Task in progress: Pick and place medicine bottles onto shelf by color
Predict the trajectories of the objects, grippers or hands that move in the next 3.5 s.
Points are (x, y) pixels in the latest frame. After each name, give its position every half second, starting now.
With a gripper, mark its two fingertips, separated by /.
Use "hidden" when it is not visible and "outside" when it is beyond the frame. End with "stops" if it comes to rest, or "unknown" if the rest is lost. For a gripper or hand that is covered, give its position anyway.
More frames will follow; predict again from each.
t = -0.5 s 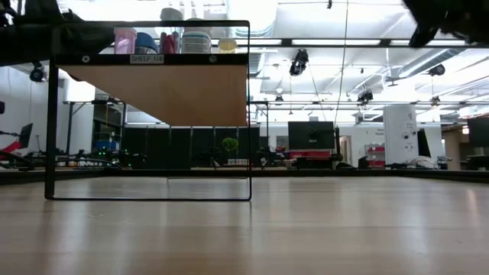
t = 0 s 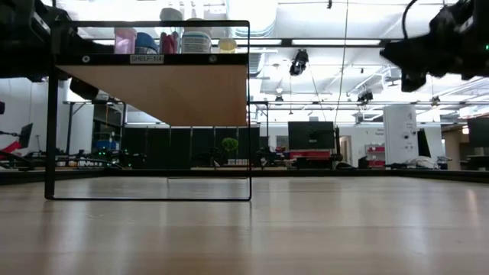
robot's right gripper: (380, 60)/(376, 64) (382, 82)/(379, 85) stops

